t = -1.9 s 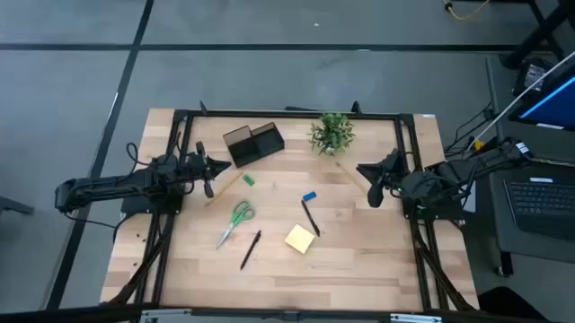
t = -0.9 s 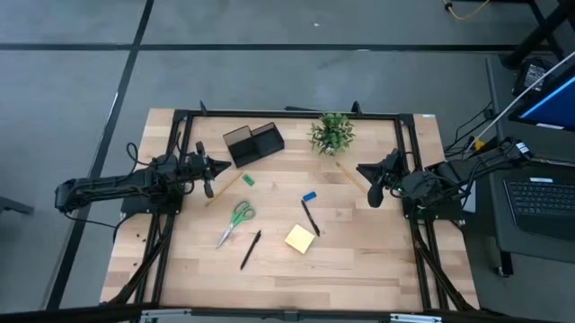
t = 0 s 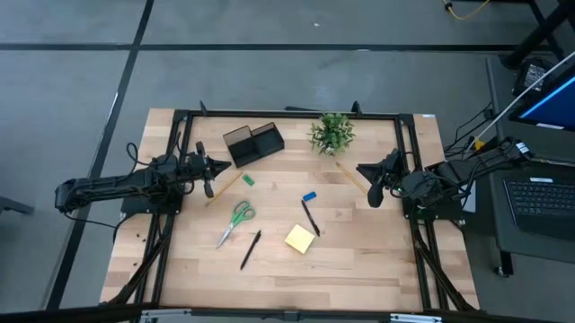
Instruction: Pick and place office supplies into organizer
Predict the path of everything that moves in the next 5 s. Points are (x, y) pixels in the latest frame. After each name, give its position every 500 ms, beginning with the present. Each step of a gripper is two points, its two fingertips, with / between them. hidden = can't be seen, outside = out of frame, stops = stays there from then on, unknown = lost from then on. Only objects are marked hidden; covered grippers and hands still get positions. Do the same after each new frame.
robot's right gripper: (357, 169)/(358, 167) (357, 169)/(358, 167) (357, 169)/(358, 167) (357, 169)/(358, 167) (357, 169)/(358, 167) (357, 169)/(358, 167) (357, 169)/(358, 166) (356, 171)/(357, 168) (346, 191)/(346, 188) (347, 194)/(346, 191) (354, 189)/(354, 186)

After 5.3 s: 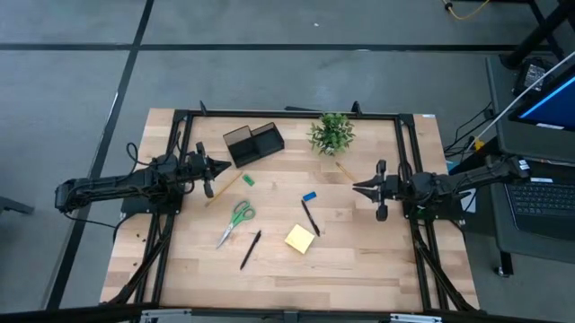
robot's left gripper: (232, 164)/(232, 164) (233, 168)/(233, 168) (231, 172)/(231, 172) (225, 183)/(225, 183) (224, 186)/(225, 188) (224, 180)/(228, 187) (223, 184)/(228, 192) (221, 187)/(227, 195) stops

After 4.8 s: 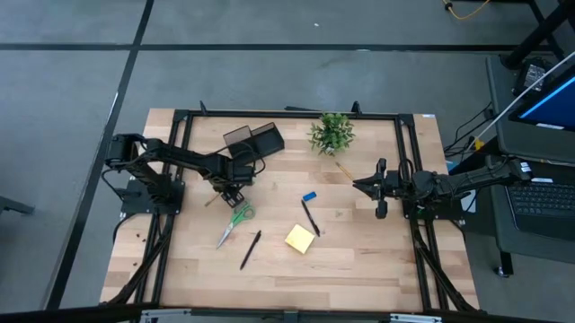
yellow pencil: (224, 188) (224, 188) (224, 188) (224, 189) (226, 191) (226, 188) (224, 183) (222, 171) (221, 157) (219, 148) (222, 127)
robot's left gripper: (221, 188)/(227, 196) (222, 190)/(227, 197) (223, 190)/(227, 196) (224, 190)/(227, 194) (225, 192)/(227, 195) (227, 188)/(227, 189) (224, 187)/(225, 188) (233, 171)/(234, 172) (220, 155)/(220, 156) (219, 147)/(220, 148) (224, 128)/(225, 129)

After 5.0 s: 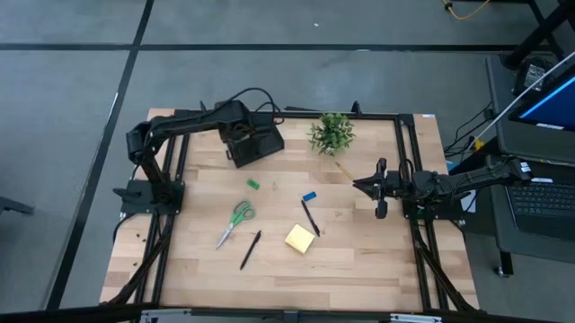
yellow pencil: (222, 127) (224, 112) (224, 118) (221, 125) (219, 130) (219, 127) (219, 125) (224, 122) (231, 126) (236, 130) (240, 132)
robot's left gripper: (224, 128)/(225, 129) (224, 109)/(223, 111) (223, 117)/(222, 118) (218, 123)/(217, 124) (217, 128)/(216, 129) (218, 125)/(217, 127) (218, 124)/(218, 125) (225, 128)/(225, 129) (248, 122)/(249, 124) (245, 128)/(246, 129) (241, 126)/(242, 127)

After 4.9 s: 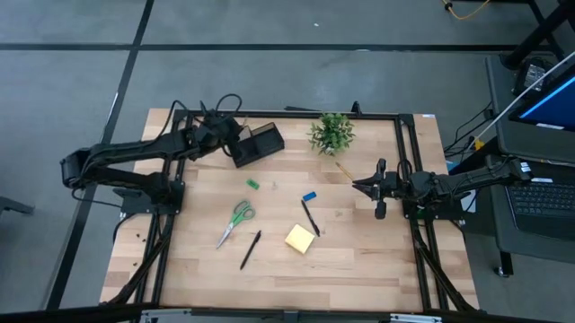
robot's left gripper: (242, 127)/(243, 128) (243, 131)/(243, 132) (242, 135)/(243, 136) (243, 134)/(246, 137) (244, 122)/(247, 127) (249, 152)/(250, 155) (246, 155)/(248, 159) stops

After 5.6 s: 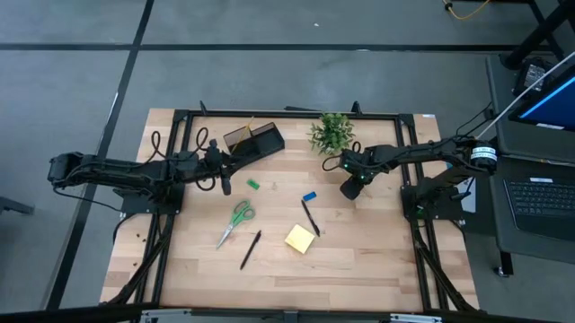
yellow pencil: (352, 179) (352, 179) (352, 179) (352, 179) (350, 177) (349, 175) (348, 174) hidden hidden hidden (303, 184)
robot's right gripper: (354, 187)/(358, 184) (354, 187)/(358, 184) (354, 187)/(358, 184) (355, 188)/(356, 187) (354, 187)/(355, 186) (351, 185)/(352, 185) (335, 183)/(336, 183) (313, 181)/(313, 180) (309, 180)/(310, 179) (305, 193)/(306, 188) (298, 193)/(300, 187)

